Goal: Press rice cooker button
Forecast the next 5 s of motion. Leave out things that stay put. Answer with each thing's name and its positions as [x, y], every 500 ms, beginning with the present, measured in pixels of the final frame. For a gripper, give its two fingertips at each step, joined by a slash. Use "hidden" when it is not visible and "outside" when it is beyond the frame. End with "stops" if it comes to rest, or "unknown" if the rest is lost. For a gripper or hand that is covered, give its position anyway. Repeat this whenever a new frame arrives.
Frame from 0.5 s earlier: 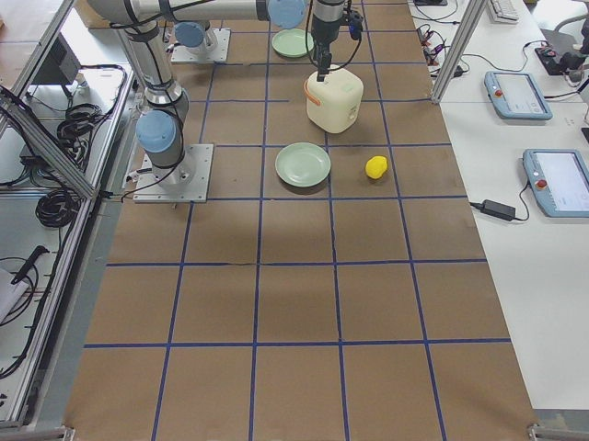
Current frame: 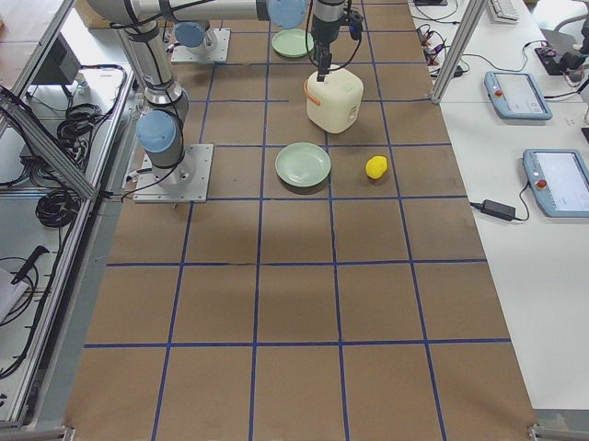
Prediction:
black robot gripper: [319, 81]/[322, 81] [323, 78]/[325, 78] [326, 75]/[329, 75] [335, 78]/[338, 78] [343, 80]/[346, 80] [347, 82]/[349, 82] [349, 85]/[352, 85] [351, 87]/[354, 87] [353, 88]/[356, 88] stops

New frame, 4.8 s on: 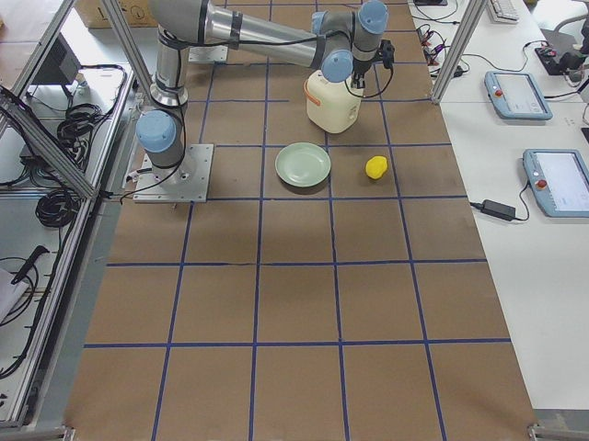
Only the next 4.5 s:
cream rice cooker lid: [335, 84] [335, 83] [334, 83] [333, 81] [329, 72] [322, 60] [319, 53] stops
black robot gripper: [356, 89]/[359, 89] [356, 88]/[359, 88] [357, 88]/[360, 88] [357, 86]/[360, 86] [355, 82]/[358, 82] [345, 76]/[348, 76] [334, 71]/[337, 71] [325, 71]/[328, 71] [322, 73]/[325, 73] [319, 75]/[322, 75]

